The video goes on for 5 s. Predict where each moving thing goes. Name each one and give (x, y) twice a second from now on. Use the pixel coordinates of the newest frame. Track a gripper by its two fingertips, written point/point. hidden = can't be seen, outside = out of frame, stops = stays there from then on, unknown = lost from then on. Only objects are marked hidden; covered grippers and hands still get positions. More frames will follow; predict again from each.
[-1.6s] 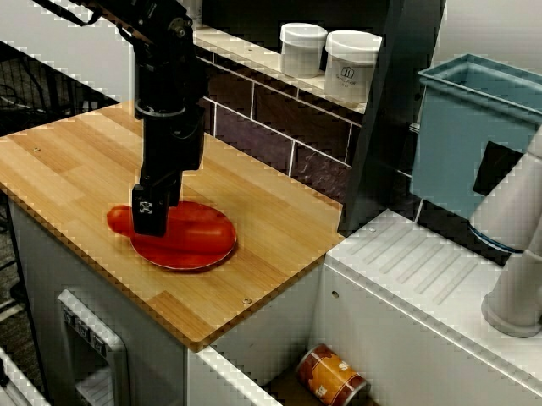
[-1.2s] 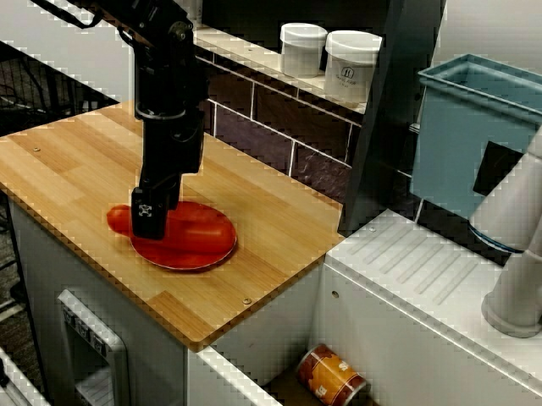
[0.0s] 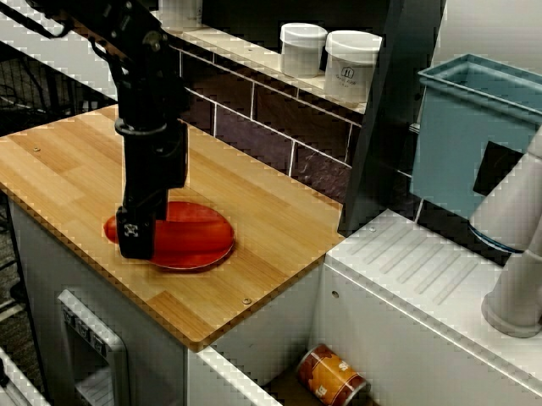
red toy sausage: (168, 234) (176, 228) (170, 204) (143, 154) (101, 115) (64, 91) (91, 124) (100, 152) (99, 155) stops
red round plate: (182, 236) (188, 228) (192, 224) stops
black robot gripper: (136, 256)/(155, 221) (151, 256)/(165, 227) (150, 236)/(159, 212) (125, 186)/(132, 166) (90, 148)/(89, 132) (60, 124)/(53, 110) (87, 156)/(80, 141) (102, 171)/(92, 150) (88, 155)/(79, 134) (83, 147)/(75, 127) (88, 147)/(78, 128)

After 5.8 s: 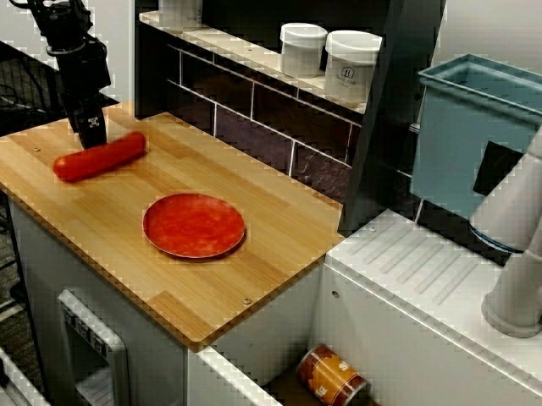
red toy sausage: (100, 157) (114, 174) (129, 190) (116, 172) (108, 159) (120, 176) (127, 187) (127, 187) (120, 176) (122, 179) (125, 185)
black robot gripper: (95, 147)/(83, 129) (106, 149)/(92, 133) (118, 151)/(101, 137) (123, 143)/(111, 127) (135, 143)/(126, 125) (122, 142)/(113, 125) (117, 150)/(107, 132) (123, 170)/(113, 150) (125, 176)/(114, 156) (125, 187)/(110, 165) (126, 197)/(112, 175)

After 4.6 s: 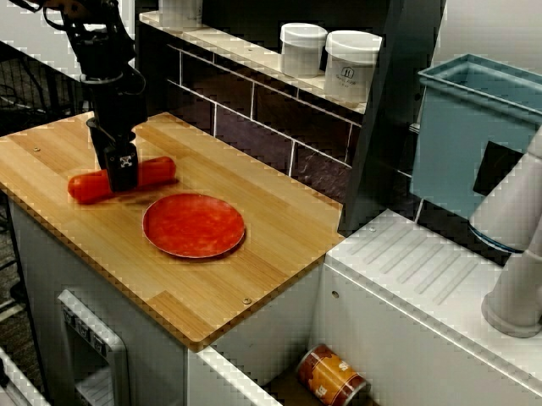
red toy sausage: (122, 179) (124, 185) (120, 179) (128, 174) (147, 176) (172, 204) (179, 209) (183, 210) (187, 211) stops
black robot gripper: (124, 189)/(109, 167) (125, 198)/(112, 177) (119, 194)/(111, 176) (122, 190)/(124, 173) (133, 196)/(149, 178) (158, 222)/(176, 202) (160, 221)/(181, 196) (154, 209)/(174, 184) (149, 198)/(168, 172) (152, 201)/(170, 176) (160, 215)/(176, 191)

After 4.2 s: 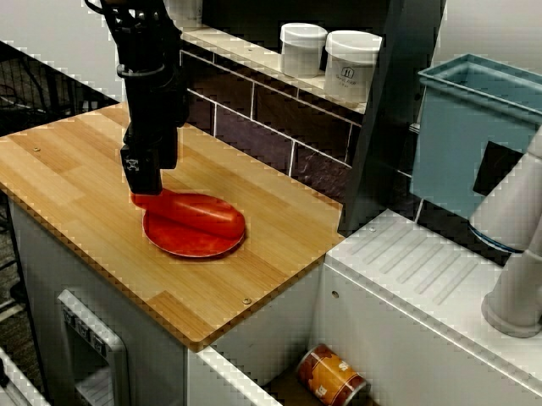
red toy sausage: (188, 211) (186, 213) (185, 215) (183, 216) (164, 189) (136, 155) (86, 116) (79, 130) (78, 147) (83, 159) (84, 162)
red round plate: (194, 225) (194, 225) (194, 225) (194, 225) (184, 225) (174, 224) stops
black robot gripper: (147, 193)/(166, 167) (155, 207)/(172, 182) (163, 221)/(178, 197) (172, 235)/(184, 212) (157, 208)/(166, 187) (131, 171)/(136, 153) (86, 133)/(84, 117) (80, 147)/(78, 130) (77, 161)/(75, 144) (73, 160)/(71, 140) (67, 149)/(66, 127)

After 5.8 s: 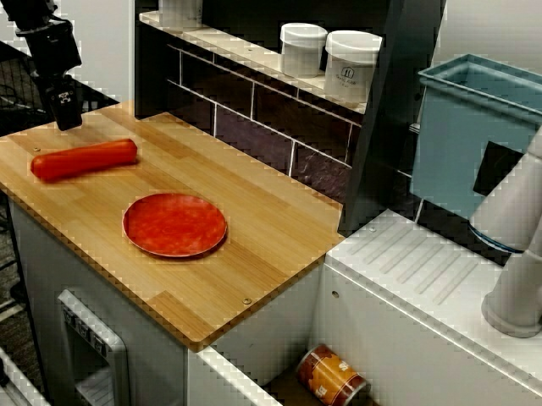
red toy sausage: (84, 160) (85, 161) (86, 162) (86, 162) (86, 162) (86, 162) (86, 162) (95, 157) (110, 149) (133, 148) (158, 166)
black robot gripper: (70, 128)/(64, 109) (65, 120)/(58, 102) (59, 112)/(52, 95) (83, 136)/(77, 116) (78, 158)/(74, 136) (75, 170)/(67, 148) (81, 178)/(69, 156) (89, 176)/(80, 156) (99, 166)/(98, 147) (119, 165)/(124, 147) (142, 184)/(150, 165)

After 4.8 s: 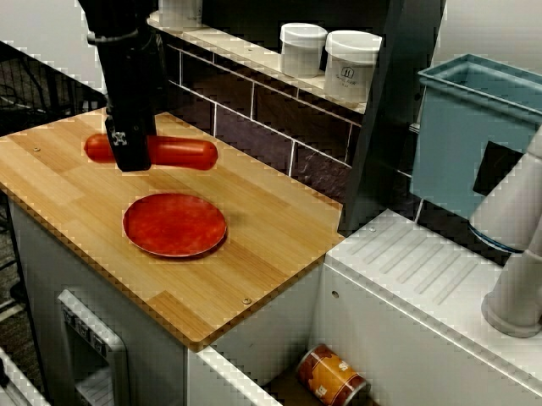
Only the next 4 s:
red toy sausage: (151, 151) (169, 189) (181, 211) (182, 212) stops
black robot gripper: (135, 169)/(142, 151) (153, 206)/(161, 187) (156, 226)/(164, 200) (151, 210)/(160, 184) (145, 195)/(155, 168) (140, 179)/(151, 153) (152, 197)/(160, 170) (169, 223)/(173, 196) (180, 239)/(180, 211)

